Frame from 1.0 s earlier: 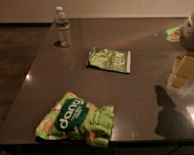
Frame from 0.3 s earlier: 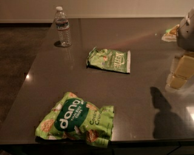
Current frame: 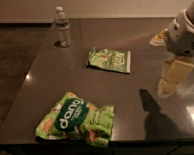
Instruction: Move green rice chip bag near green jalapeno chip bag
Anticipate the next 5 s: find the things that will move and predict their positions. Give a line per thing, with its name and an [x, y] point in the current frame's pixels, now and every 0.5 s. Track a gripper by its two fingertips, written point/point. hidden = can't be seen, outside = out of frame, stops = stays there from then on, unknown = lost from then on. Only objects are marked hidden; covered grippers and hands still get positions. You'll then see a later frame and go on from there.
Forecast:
green Dang rice chip bag: [78, 121] [78, 121] [78, 121] [78, 121] [78, 121] [78, 119] [80, 112] [81, 105] [89, 88] [101, 73] [109, 68]
robot gripper: [150, 43]/[160, 95] [132, 56]/[145, 111] [118, 72]/[130, 130] [108, 83]/[118, 143] [100, 90]/[107, 151] [95, 93]/[99, 150] [96, 93]/[97, 135] [97, 92]/[96, 120] [105, 80]/[101, 100] [116, 66]/[110, 85] [122, 62]/[117, 79]

